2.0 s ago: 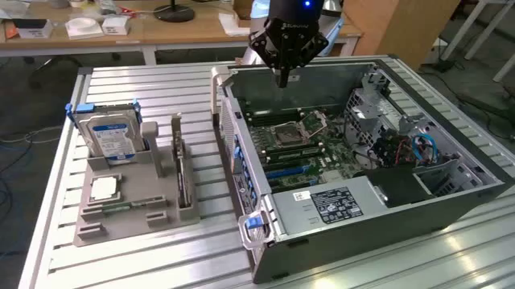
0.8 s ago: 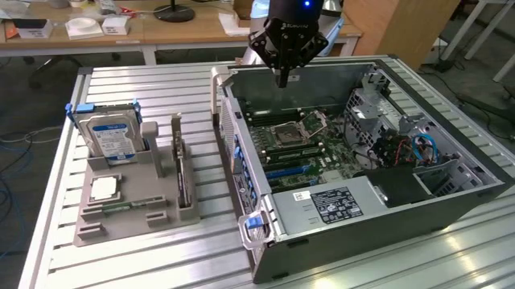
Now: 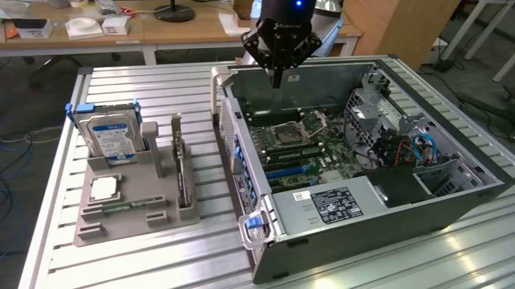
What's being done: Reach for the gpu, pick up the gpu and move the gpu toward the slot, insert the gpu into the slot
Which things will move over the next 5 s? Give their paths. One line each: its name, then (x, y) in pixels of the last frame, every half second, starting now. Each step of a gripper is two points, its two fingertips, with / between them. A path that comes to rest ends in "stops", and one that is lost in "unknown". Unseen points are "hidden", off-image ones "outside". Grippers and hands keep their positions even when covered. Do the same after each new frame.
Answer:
gripper: (273, 86)/(273, 86) (268, 87)/(268, 87) (262, 87)/(262, 87) (256, 88)/(256, 88) (249, 88)/(249, 88) (240, 89)/(239, 89) (227, 91)/(227, 91) (214, 92)/(214, 92) (200, 93)/(200, 93) (187, 95)/(187, 95) (172, 96)/(172, 96)

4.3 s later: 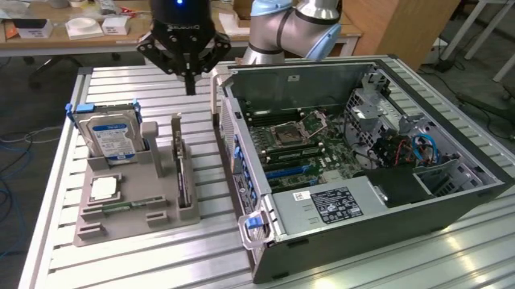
gripper: (192, 94)/(192, 94) (178, 95)/(178, 95) (163, 97)/(163, 97) (158, 97)/(158, 97) (158, 97)/(157, 97) (157, 97)/(157, 97) (162, 97)/(153, 98) (168, 97)/(146, 99) (171, 98)/(143, 100) (172, 102)/(143, 105) (173, 107)/(144, 111)

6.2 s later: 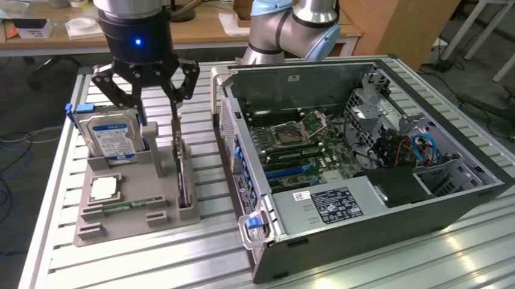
gripper: (175, 120)/(147, 124) (176, 126)/(148, 130) (177, 129)/(150, 134) (179, 133)/(153, 138) (181, 139)/(154, 144) (183, 144)/(157, 148) (185, 148)/(159, 152) (186, 153)/(161, 158) (187, 157)/(162, 162) (187, 161)/(162, 166) (188, 164)/(163, 169)

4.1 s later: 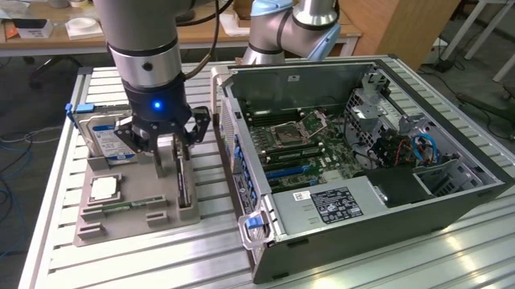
gripper: (187, 158)/(162, 163) (187, 162)/(163, 166) (188, 165)/(164, 169) (191, 166)/(166, 170) (191, 168)/(167, 172) (192, 171)/(168, 175) (192, 174)/(169, 177) (195, 175)/(172, 178) stops

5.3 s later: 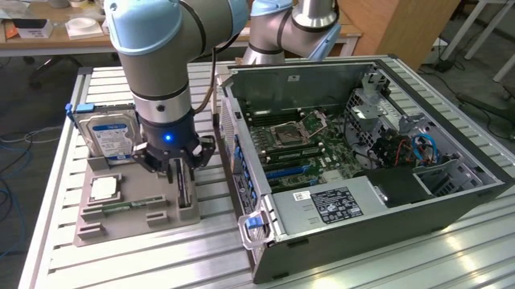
graphics card: (181, 166) (181, 166) (180, 166) (180, 165) (180, 164) (179, 162) (178, 156) (176, 151) stops
gripper: (193, 178)/(173, 180) (188, 179)/(178, 180) (188, 179)/(178, 180) (188, 179)/(178, 180) (188, 177)/(178, 179) (187, 171)/(177, 172) (186, 163)/(175, 165) (185, 157)/(174, 158) stops

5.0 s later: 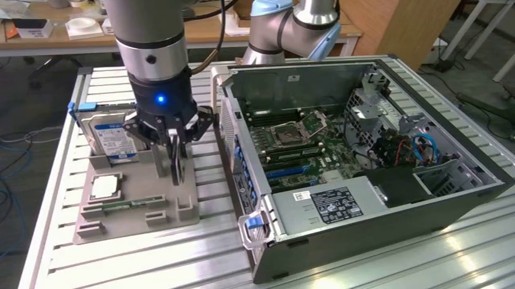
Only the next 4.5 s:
graphics card: (176, 150) (176, 149) (175, 146) (174, 139) (174, 135) (173, 133) (173, 130) (172, 121) (171, 112) (170, 105)
gripper: (184, 156)/(174, 157) (184, 154)/(174, 155) (184, 151)/(173, 152) (183, 143)/(172, 144) (182, 140)/(172, 141) (182, 140)/(172, 141) (181, 133)/(170, 134) (180, 124)/(169, 125) (179, 115)/(167, 116) (177, 106)/(165, 107)

